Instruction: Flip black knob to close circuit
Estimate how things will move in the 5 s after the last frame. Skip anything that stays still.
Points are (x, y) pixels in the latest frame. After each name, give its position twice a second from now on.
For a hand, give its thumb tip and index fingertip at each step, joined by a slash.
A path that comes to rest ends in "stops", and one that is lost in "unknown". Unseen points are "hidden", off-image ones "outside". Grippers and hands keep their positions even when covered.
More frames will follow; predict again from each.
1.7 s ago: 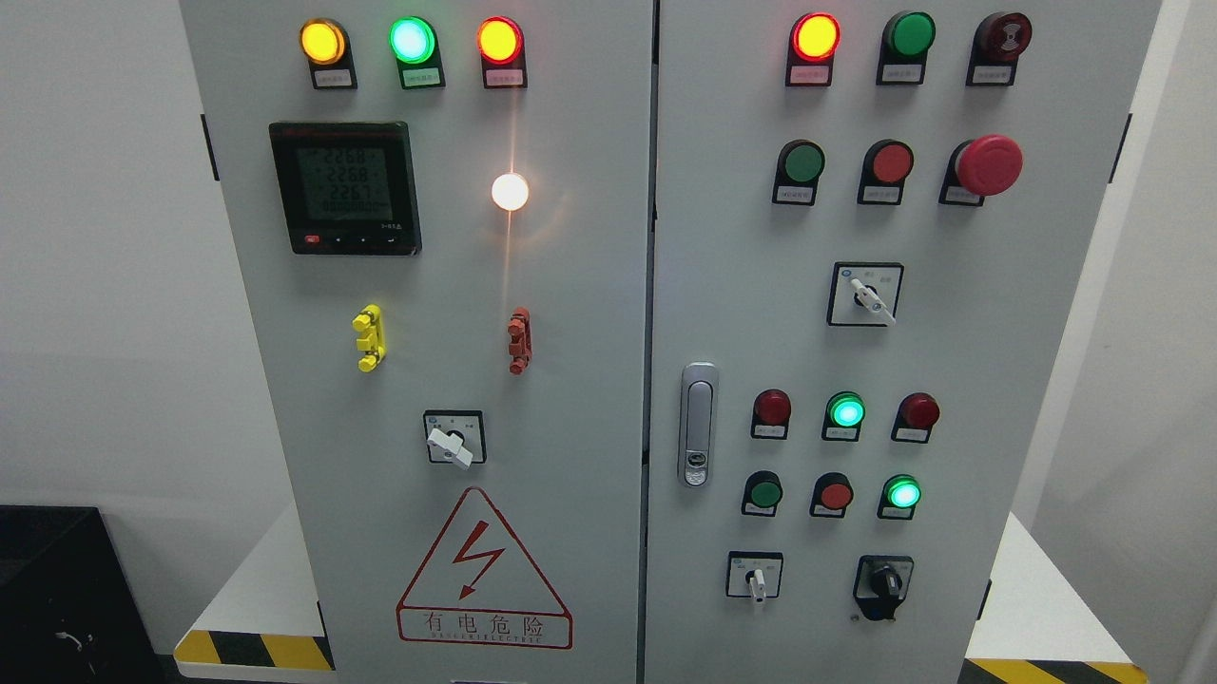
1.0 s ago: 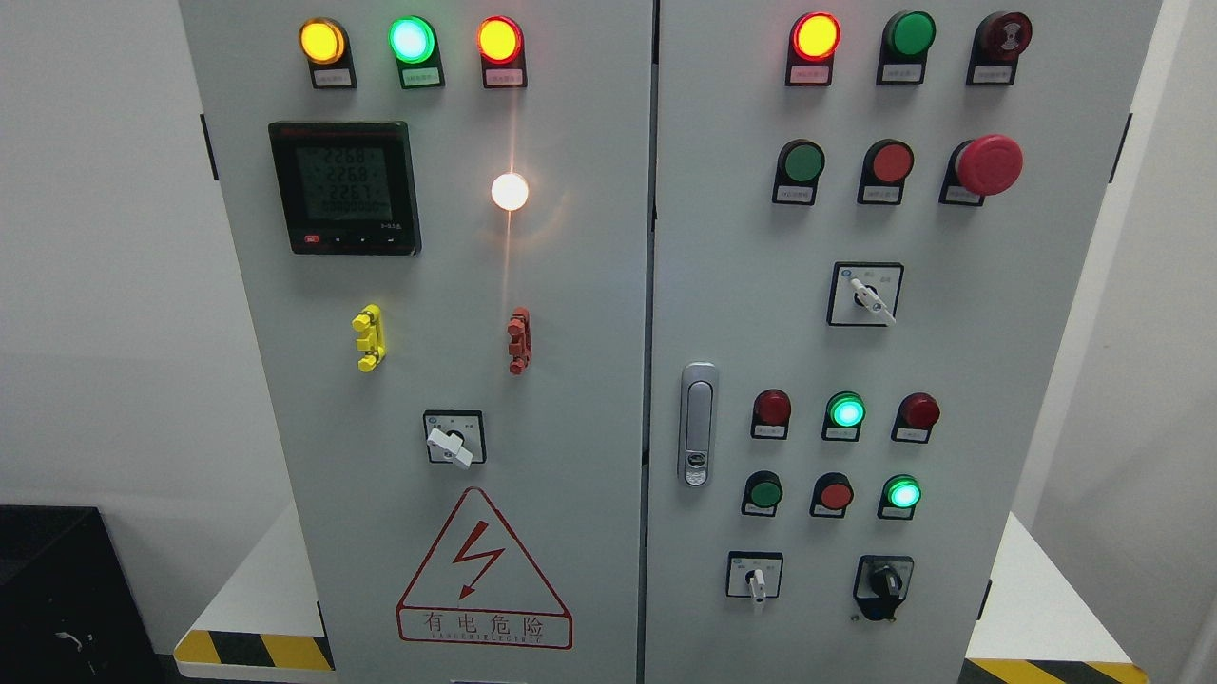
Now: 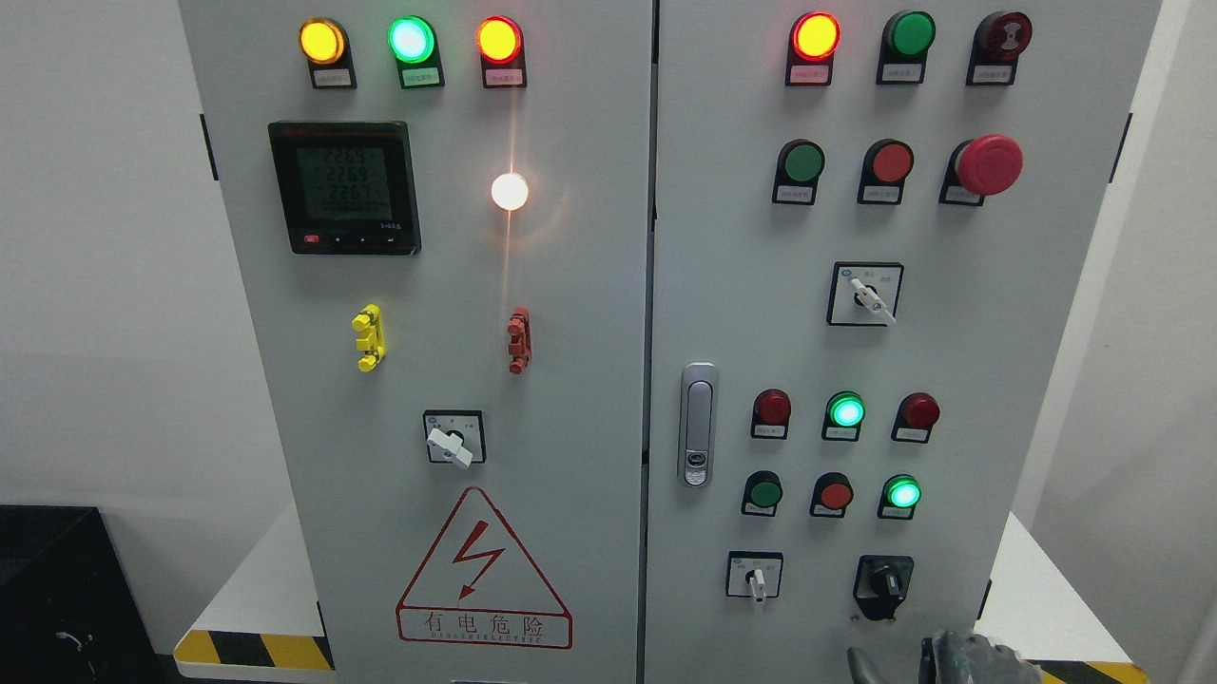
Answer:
robot hand: (852, 650)/(928, 642) (854, 621)/(930, 616) (860, 615)/(937, 607) (867, 608)/(945, 599) (873, 608)/(953, 598) (885, 613)/(965, 600) (893, 614)/(973, 598) (897, 613)/(977, 597) (891, 609)/(970, 597) outside outside

